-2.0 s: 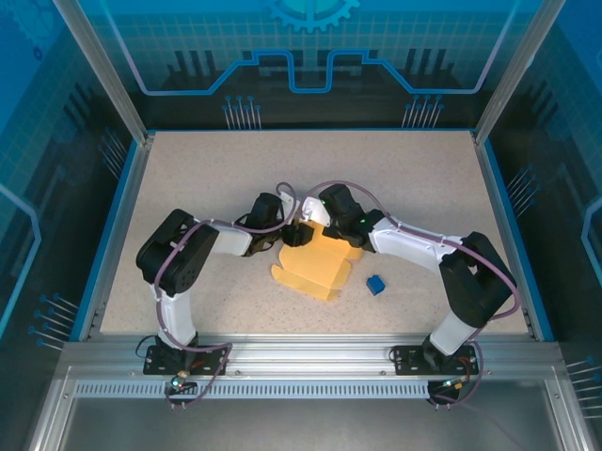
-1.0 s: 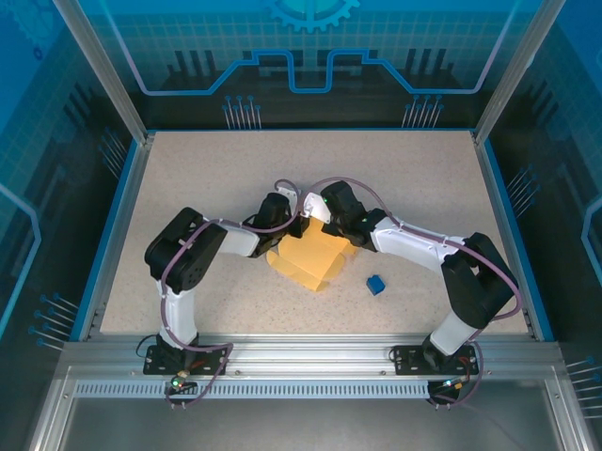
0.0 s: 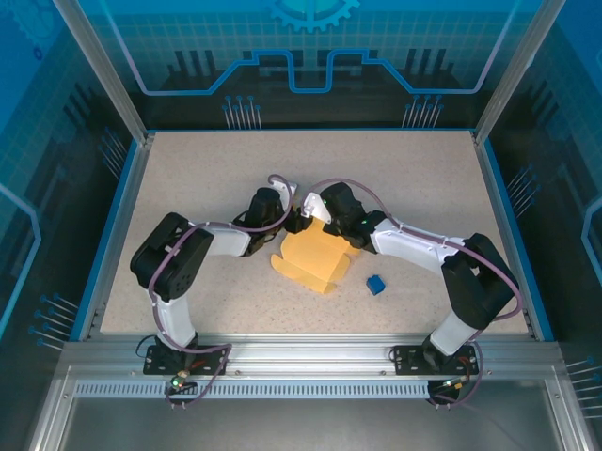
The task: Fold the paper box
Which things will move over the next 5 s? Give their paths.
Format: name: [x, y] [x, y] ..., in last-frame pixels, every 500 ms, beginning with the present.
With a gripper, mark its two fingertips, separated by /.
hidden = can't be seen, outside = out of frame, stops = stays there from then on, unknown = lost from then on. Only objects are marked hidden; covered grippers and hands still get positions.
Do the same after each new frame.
robot's left gripper: [295, 206]/[310, 211] [297, 207]/[310, 211] [299, 205]/[310, 209] [302, 205]/[309, 207] [302, 205]/[310, 207] [291, 207]/[308, 211] [277, 204]/[293, 205] [292, 195]/[306, 191] [303, 203]/[313, 199] stops

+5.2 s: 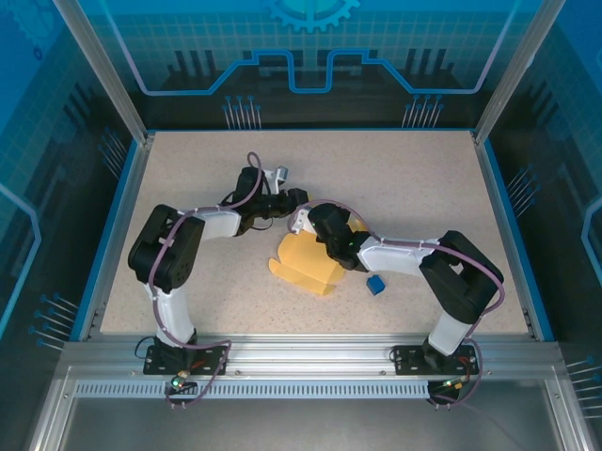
yellow paper box: [316, 248] [315, 248] [315, 249] [314, 249] [313, 248] [311, 248] [307, 242] [303, 239] stops
robot's left gripper: [302, 204]/[310, 200] [282, 216]/[295, 214] [290, 216]/[303, 220] [299, 213]/[309, 219] [303, 213]/[309, 216] [303, 215]/[307, 217] [296, 211]/[299, 212] [280, 212]/[283, 213] [275, 214]/[278, 214] stops
robot's right gripper: [329, 209]/[329, 209] [328, 210]/[328, 209] [330, 210]/[330, 209] [330, 210]/[330, 210] [331, 210]/[331, 210] [329, 212]/[331, 208] [324, 213]/[332, 202] [327, 207]/[344, 195] [315, 210]/[333, 202] [313, 210]/[331, 203] [309, 210]/[325, 205]

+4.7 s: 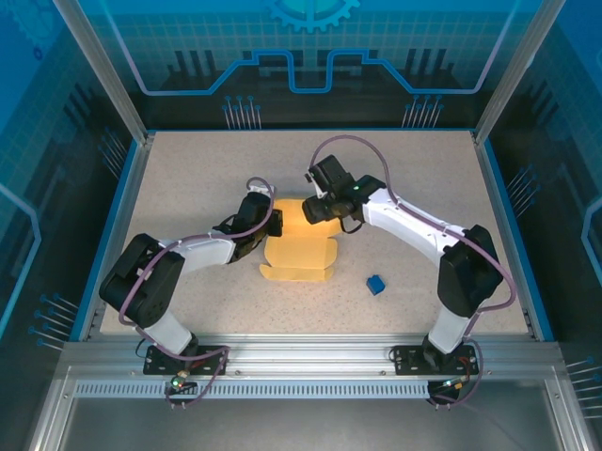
robot's right gripper: [311, 211]/[328, 204] [311, 207]/[326, 204] [316, 221]/[333, 214] [312, 242]/[329, 233] [325, 236]/[344, 228] [320, 232]/[339, 225] [307, 227]/[324, 221] [304, 231]/[319, 224] [310, 232]/[326, 221] [334, 219]/[351, 208] [350, 219]/[365, 214]

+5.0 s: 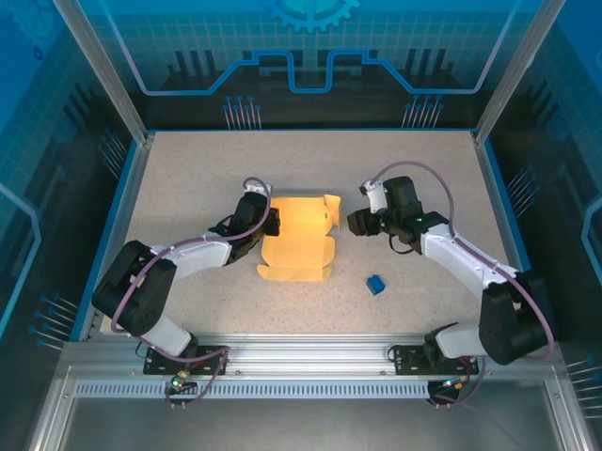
robot's right gripper: [351, 219]/[365, 214] [334, 227]/[346, 221] [326, 223]/[336, 217] [324, 222]/[332, 217] [323, 219]/[331, 213] [324, 216]/[332, 210] [323, 218]/[331, 212] [323, 218]/[331, 212] [320, 215]/[329, 209] [324, 210]/[332, 205] [326, 208]/[334, 204]

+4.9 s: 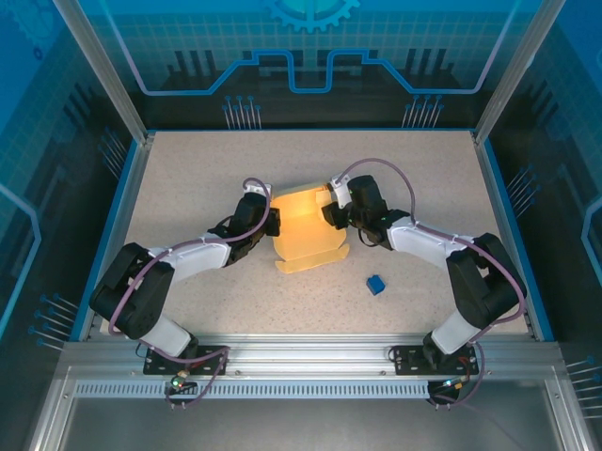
yellow paper box: [307, 229] [304, 233] [304, 235] [306, 235] [305, 237] [304, 239] [302, 242] [300, 244] [293, 246] stops
robot's left gripper: [272, 212]/[275, 212] [272, 212]/[275, 212] [273, 213]/[276, 213] [274, 213]/[277, 213] [276, 214]/[279, 214] [276, 215]/[278, 215] [275, 215]/[278, 215] [275, 218]/[278, 219] [269, 221]/[272, 222] [269, 237]/[273, 239] [276, 220]/[290, 226]
robot's right gripper: [326, 208]/[333, 204] [323, 209]/[334, 203] [324, 207]/[332, 202] [329, 203]/[333, 201] [333, 200]/[337, 199] [329, 207]/[339, 203] [317, 208]/[336, 200] [321, 197]/[342, 188] [323, 204]/[343, 195] [327, 217]/[346, 208] [329, 223]/[348, 215]

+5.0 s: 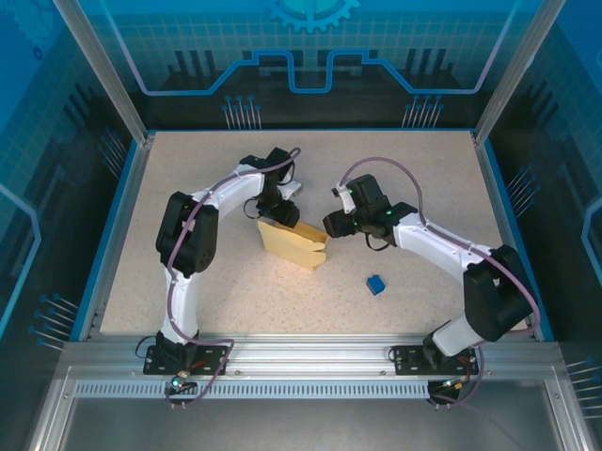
yellow paper box: [293, 243] [293, 243] [297, 239] [318, 221] [325, 212] [314, 210] stops
robot's left gripper: [277, 220]/[290, 225] [261, 196]/[279, 200] [243, 197]/[262, 197] [241, 202]/[260, 201] [240, 207]/[259, 206] [245, 216]/[261, 213] [268, 227]/[284, 226] [270, 230]/[286, 229] [270, 230]/[286, 229] [261, 230]/[280, 229] [243, 231]/[268, 230]
robot's right gripper: [330, 223]/[348, 215] [313, 226]/[330, 219] [300, 230]/[315, 222] [341, 223]/[356, 221] [332, 234]/[347, 235] [327, 234]/[344, 232] [358, 263]/[383, 261] [358, 286]/[382, 281] [363, 286]/[377, 282] [346, 259]/[356, 258] [314, 222]/[324, 223]

